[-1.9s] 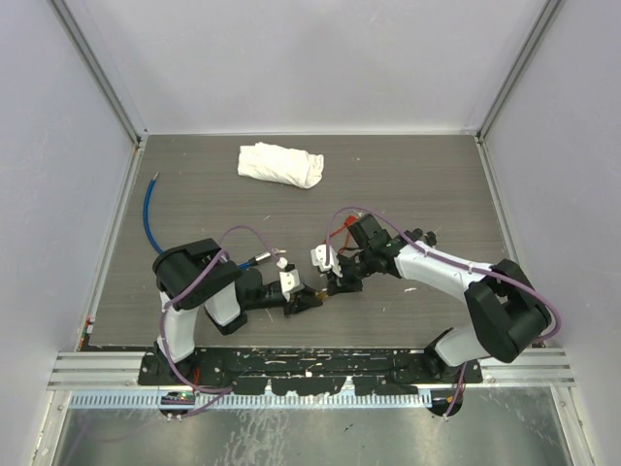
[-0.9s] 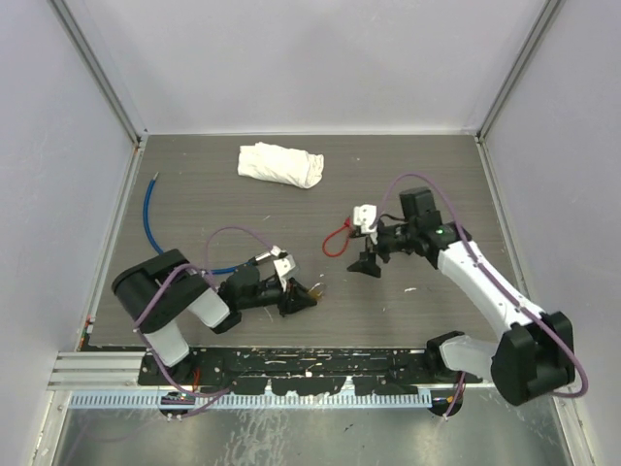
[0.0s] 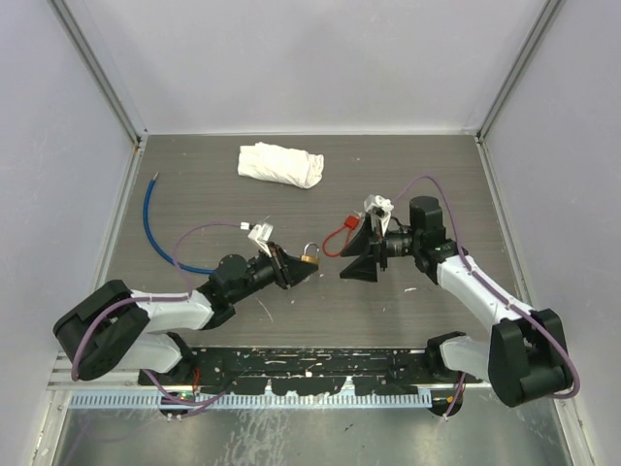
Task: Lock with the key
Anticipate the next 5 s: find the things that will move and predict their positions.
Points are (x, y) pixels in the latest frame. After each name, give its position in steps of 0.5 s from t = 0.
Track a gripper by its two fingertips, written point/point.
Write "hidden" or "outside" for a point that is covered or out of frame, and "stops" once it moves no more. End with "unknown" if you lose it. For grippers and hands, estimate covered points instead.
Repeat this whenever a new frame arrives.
brass padlock: (310, 255) (307, 232) (314, 237) (325, 247) (333, 253) (336, 256) (336, 258) (337, 259) (343, 249) (344, 256) (340, 268)
robot's left gripper: (313, 262)/(315, 263) (312, 238)/(315, 238) (320, 244)/(322, 245) (335, 252)/(336, 254) (340, 258)/(341, 260) (341, 259)/(342, 261) (333, 266)/(338, 274) (337, 273)/(338, 274) (330, 293)/(330, 293) (316, 301)/(318, 301) (294, 306)/(297, 306)
robot's right gripper: (340, 274)/(340, 254) (325, 271)/(326, 259) (333, 255)/(334, 244) (328, 254)/(327, 243) (327, 251)/(326, 245) (327, 248)/(326, 247) (327, 248)/(327, 247) (328, 248)/(328, 247) (337, 237)/(337, 237) (339, 245)/(339, 245) (328, 269)/(329, 269)

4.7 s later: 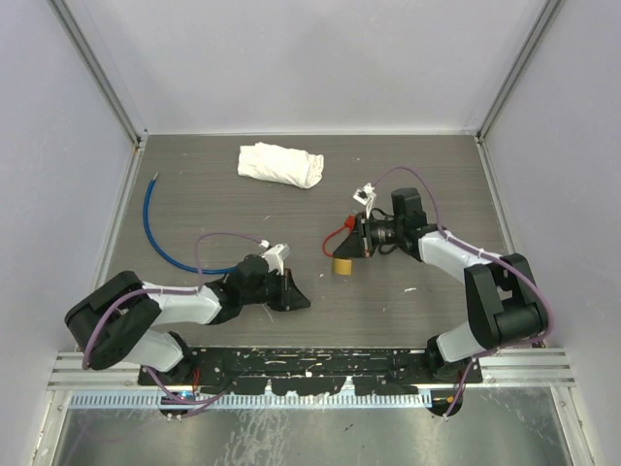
brass padlock: (343, 262) (338, 274) (333, 285) stops
robot's left gripper: (306, 302)/(308, 302) (288, 304)/(294, 305) (266, 296)/(291, 298) (257, 285)/(281, 288) (258, 281)/(282, 286) (261, 282)/(286, 288) (260, 283)/(285, 290) stops
robot's right gripper: (334, 254)/(334, 253) (326, 280)/(326, 279) (320, 282)/(327, 274) (340, 253)/(349, 236) (367, 231)/(381, 213) (399, 223)/(418, 212) (413, 239)/(430, 223) (405, 246)/(418, 228) stops

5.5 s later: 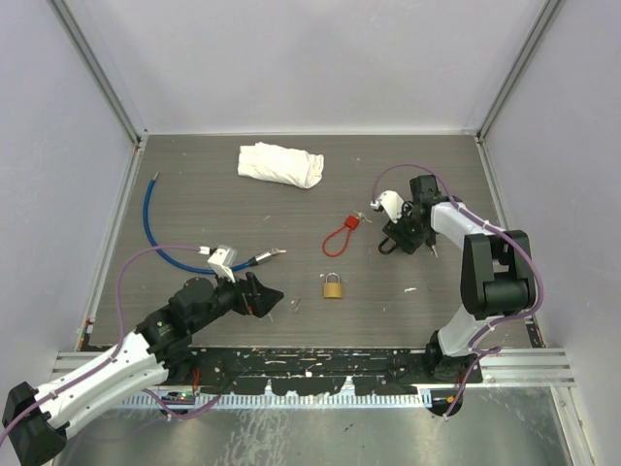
black padlock: (401, 244) (396, 244) (371, 256) (346, 277) (338, 290) (335, 291) (331, 288) (328, 286) (324, 283) (324, 279) (327, 273)
black-headed keys: (429, 241) (422, 242) hidden hidden hidden hidden hidden hidden (329, 295) (331, 290) (333, 289)
robot's left gripper: (258, 285)/(282, 292) (260, 285)/(284, 293) (285, 275)/(299, 280) (305, 253)/(315, 282) (330, 261)/(331, 295) (341, 274)/(339, 297) (343, 283)/(340, 299) (334, 284)/(333, 296) (327, 279)/(327, 289) (325, 272)/(327, 282) (327, 266)/(330, 275)
robot's right gripper: (405, 249)/(414, 235) (399, 249)/(408, 236) (372, 266)/(373, 248) (351, 279)/(347, 262) (345, 291)/(336, 276) (341, 294)/(331, 279) (341, 297)/(332, 283) (340, 292)/(328, 274) (346, 282)/(337, 263) (343, 294)/(339, 260) (330, 283)/(329, 271)

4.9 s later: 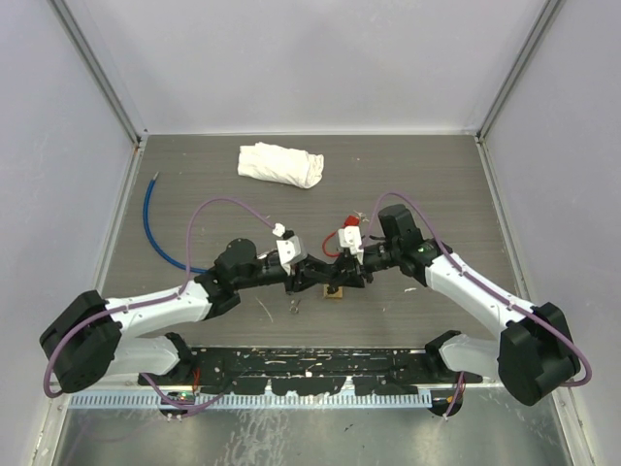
black padlock: (327, 273) (324, 271) (326, 269) (328, 269) (330, 272) (331, 274) (330, 276) (327, 273) (324, 271) (322, 268) (328, 243)
black-headed keys: (333, 289) (333, 290) (334, 292) (334, 291) (341, 290) (343, 291) (343, 292) (342, 289) (341, 285) (340, 280) (352, 249)
robot's left gripper: (327, 266)/(330, 275) (325, 249)/(331, 272) (320, 249)/(327, 273) (280, 243)/(296, 268) (301, 261)/(315, 281) (311, 267)/(319, 279) (316, 272)/(321, 280) (320, 275)/(321, 276) (311, 263)/(312, 264) (313, 261)/(314, 262) (317, 236)/(318, 237)
robot's right gripper: (330, 282)/(329, 271) (331, 284)/(329, 273) (333, 283)/(330, 272) (335, 281)/(333, 270) (341, 283)/(339, 272) (341, 285)/(339, 273) (341, 287)/(338, 275) (342, 290)/(340, 278) (345, 256)/(347, 232) (349, 276)/(343, 239) (339, 264)/(333, 227)

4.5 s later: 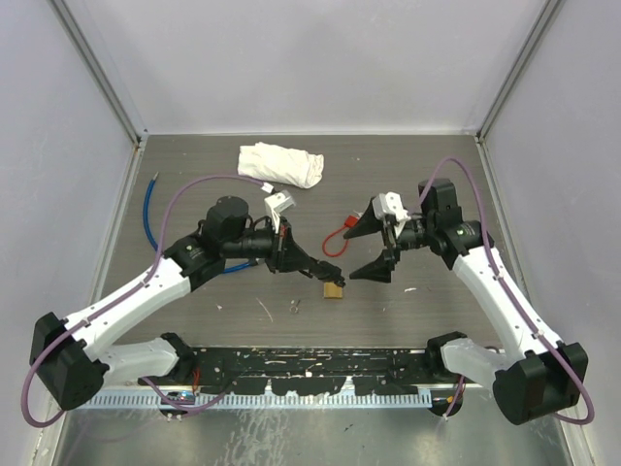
black padlock: (321, 269) (328, 245) (332, 222) (330, 205) (332, 193) (331, 188) (331, 187) (331, 188) (331, 191) (329, 201) (326, 219)
black-headed keys: (340, 282) (351, 251) (358, 226) (360, 214) hidden hidden hidden hidden (363, 220) (361, 225) (361, 235)
robot's left gripper: (313, 261)/(313, 262) (317, 237)/(318, 238) (317, 217)/(318, 218) (311, 200)/(312, 201) (315, 185)/(316, 186) (314, 179)/(315, 180) (313, 180)/(314, 180) (312, 180)/(313, 181) (312, 180)/(312, 181) (300, 179)/(313, 192) (305, 230)/(310, 269)
robot's right gripper: (349, 274)/(344, 237) (340, 264)/(334, 228) (332, 242)/(327, 203) (336, 227)/(330, 196) (335, 216)/(325, 191) (331, 213)/(322, 190) (327, 209)/(321, 193) (325, 206)/(322, 199) (325, 205)/(322, 198) (323, 213)/(320, 206) (326, 231)/(324, 220)

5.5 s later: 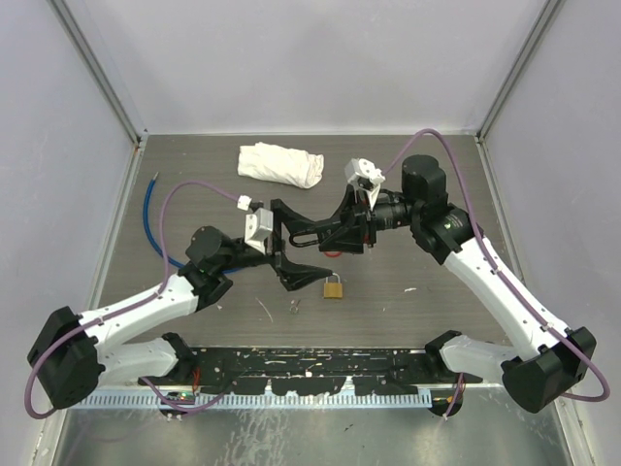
black padlock: (318, 232) (316, 228) (319, 226) (318, 229) (316, 230) (314, 231) (315, 233) (315, 231) (313, 227) (311, 221) (311, 215)
robot's left gripper: (328, 228)/(332, 270) (333, 231)/(337, 272) (339, 235)/(341, 276) (341, 237)/(343, 276) (339, 233)/(340, 274) (335, 232)/(339, 274) (336, 232)/(339, 272) (339, 227)/(342, 266) (337, 223)/(341, 261) (336, 217)/(340, 256) (338, 210)/(342, 250)
robot's right gripper: (318, 246)/(317, 233) (317, 241)/(316, 228) (316, 239)/(315, 226) (314, 239)/(314, 225) (310, 244)/(310, 231) (309, 245)/(308, 232) (309, 246)/(307, 233) (305, 244)/(304, 230) (301, 242)/(300, 227) (299, 239)/(298, 224) (298, 232)/(297, 217)

